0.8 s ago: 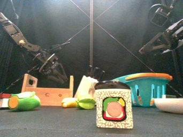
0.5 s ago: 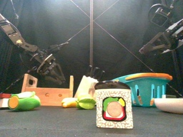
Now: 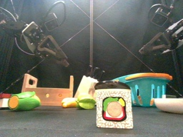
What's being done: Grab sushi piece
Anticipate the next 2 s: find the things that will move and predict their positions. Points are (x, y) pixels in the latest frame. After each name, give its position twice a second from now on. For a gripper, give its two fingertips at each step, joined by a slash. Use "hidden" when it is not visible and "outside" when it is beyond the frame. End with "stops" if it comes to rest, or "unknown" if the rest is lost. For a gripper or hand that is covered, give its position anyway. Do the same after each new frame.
left gripper: (66, 66)/(68, 64) (80, 80)/(84, 78) (96, 85)/(96, 82) (103, 96)/(102, 92) (105, 110)/(105, 102)

